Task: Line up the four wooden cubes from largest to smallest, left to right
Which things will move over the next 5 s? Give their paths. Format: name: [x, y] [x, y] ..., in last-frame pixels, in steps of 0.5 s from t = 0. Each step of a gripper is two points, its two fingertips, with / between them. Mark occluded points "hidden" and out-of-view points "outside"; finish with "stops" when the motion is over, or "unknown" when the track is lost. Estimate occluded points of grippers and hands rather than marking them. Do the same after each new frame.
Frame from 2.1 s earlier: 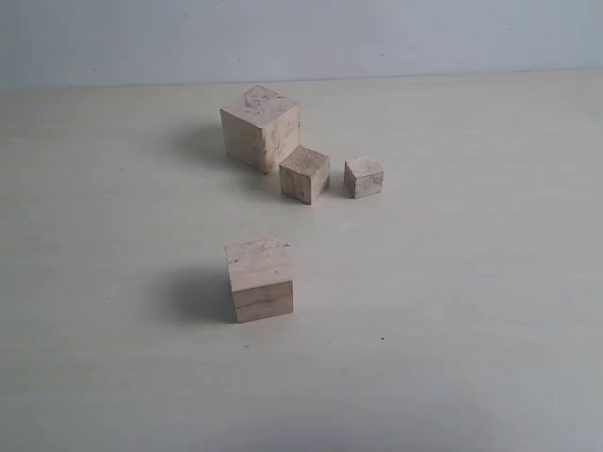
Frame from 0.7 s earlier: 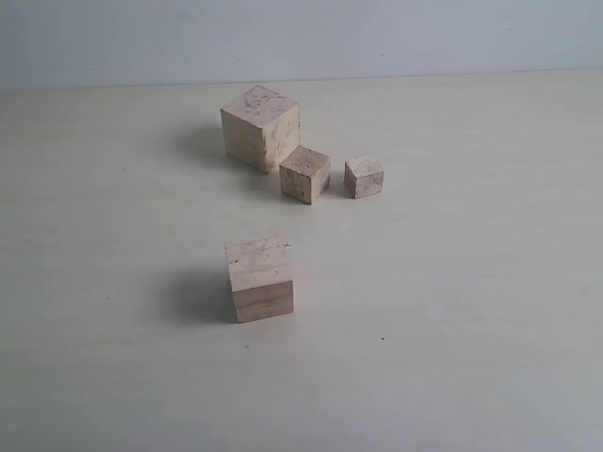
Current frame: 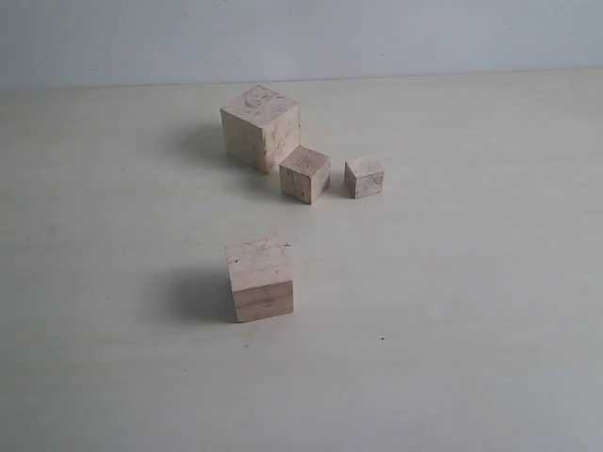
largest wooden cube: [261, 128] [261, 128] [261, 128] [261, 128] [261, 128] [261, 128] [261, 128] [241, 117] [164, 145] [141, 202] [181, 181]
robot's right gripper: outside [407, 4]/[407, 4] [389, 73]/[390, 73] [311, 59]/[385, 37] [247, 92]/[297, 52] [236, 113]/[278, 72] [242, 130]/[280, 95] [223, 115]/[254, 86] [106, 143]/[129, 97] [109, 226]/[118, 172] [160, 180]/[173, 136]

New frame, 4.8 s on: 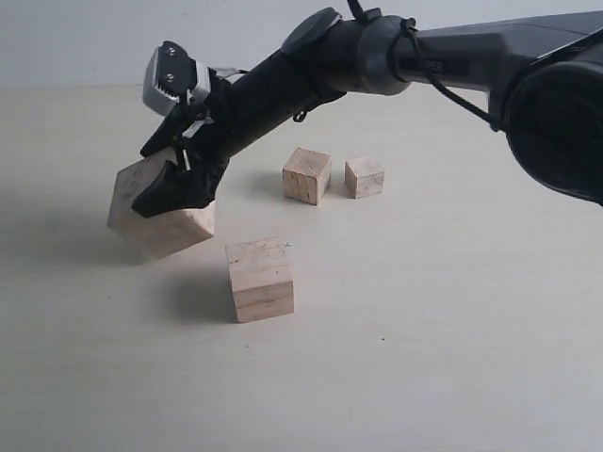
largest wooden cube: [161, 204] [180, 187] [172, 204] [179, 206] stops
robot's right gripper: [137, 207]/[147, 157] [160, 196]/[168, 151] [156, 203]/[166, 161] [166, 201]/[176, 155] [164, 146]/[167, 89] [228, 172]/[252, 123] [226, 194]/[252, 149] [216, 197]/[242, 155] [214, 193]/[240, 151] [219, 190]/[248, 150] [218, 195]/[248, 156]

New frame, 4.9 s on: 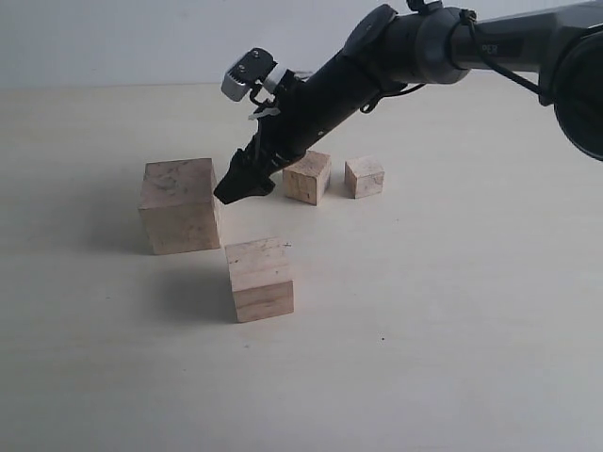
second-largest wooden cube: [260, 280] [260, 280] [260, 280] [260, 280] [260, 280] [260, 280] [260, 280] [260, 280] [260, 275] [258, 252] [256, 229]
robot's right gripper: [219, 196]/[249, 157] [217, 194]/[248, 157] [216, 193]/[249, 158] [221, 198]/[256, 165] [214, 205]/[251, 167] [210, 170]/[254, 136] [212, 128]/[251, 80] [258, 200]/[271, 146] [267, 274]/[265, 212] [250, 313]/[247, 253] [257, 289]/[255, 242]

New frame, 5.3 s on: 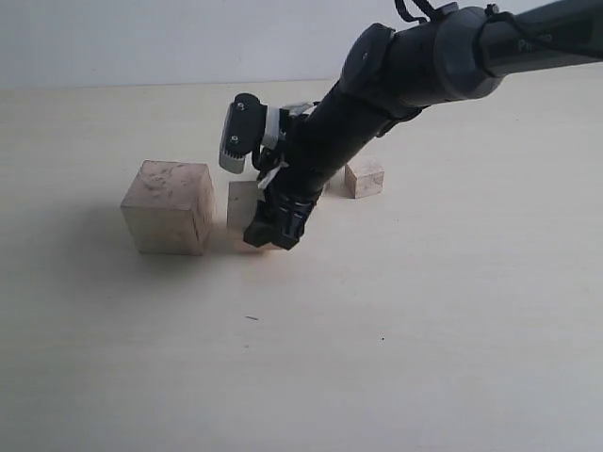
largest wooden cube: [170, 207] [166, 207] [162, 207] stops
second-largest wooden cube: [255, 215] [241, 213] [227, 210] [221, 208] stops
second-smallest wooden cube: [307, 175] [307, 175] [307, 175] [307, 175] [307, 175] [307, 175] [307, 175] [307, 175] [307, 175] [306, 178] [302, 192]
robot's right gripper: [249, 242]/[257, 196] [228, 234]/[241, 194] [218, 234]/[231, 196] [216, 232]/[224, 192] [217, 233]/[225, 191] [220, 240]/[227, 193] [216, 224]/[227, 168] [237, 199]/[253, 143] [289, 163]/[318, 116] [288, 156]/[319, 120] [297, 185]/[317, 162]

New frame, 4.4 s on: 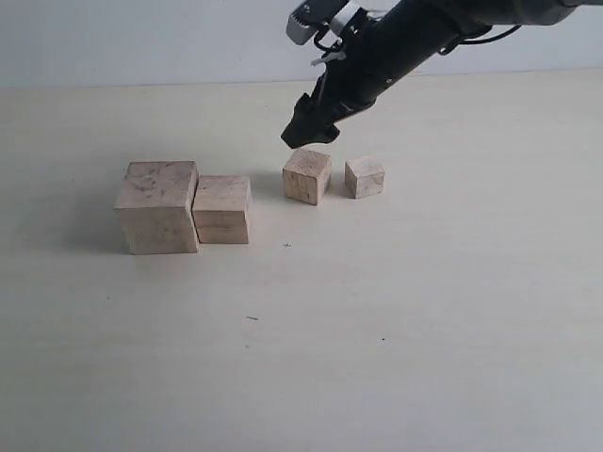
second-smallest wooden cube: [307, 175] [303, 189] [299, 203] [289, 211] [270, 210] stops
smallest wooden cube: [364, 177] [364, 177] [364, 177] [364, 177] [364, 177] [364, 177] [364, 177] [364, 177] [364, 177] [361, 179] [345, 188]
robot's right gripper: [287, 142]/[320, 106] [293, 187]/[319, 157] [297, 211]/[308, 187] [297, 225]/[297, 197] [268, 224]/[270, 193] [265, 225]/[268, 193] [264, 198]/[277, 154] [338, 170]/[373, 159] [338, 179]/[386, 165] [340, 188]/[379, 177] [344, 188]/[370, 173]

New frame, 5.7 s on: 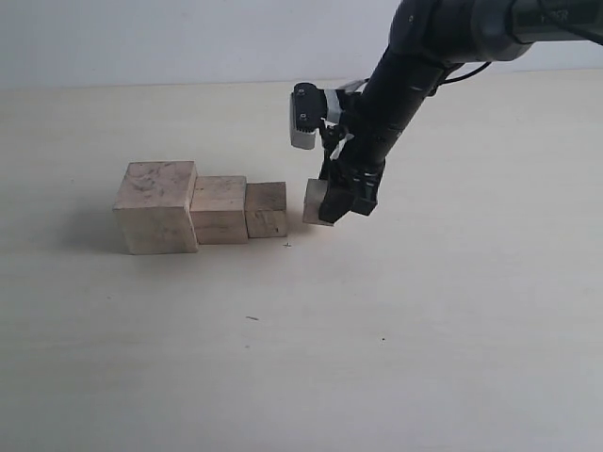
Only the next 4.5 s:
smallest wooden cube: [319, 202] [311, 209] [305, 211] stops
robot's right gripper: [324, 221]/[323, 194] [314, 229]/[311, 202] [306, 230]/[305, 204] [304, 234]/[305, 204] [312, 206]/[317, 175] [334, 201]/[342, 169] [328, 211]/[337, 181] [322, 210]/[333, 180] [344, 185]/[357, 153] [363, 102]/[367, 101]

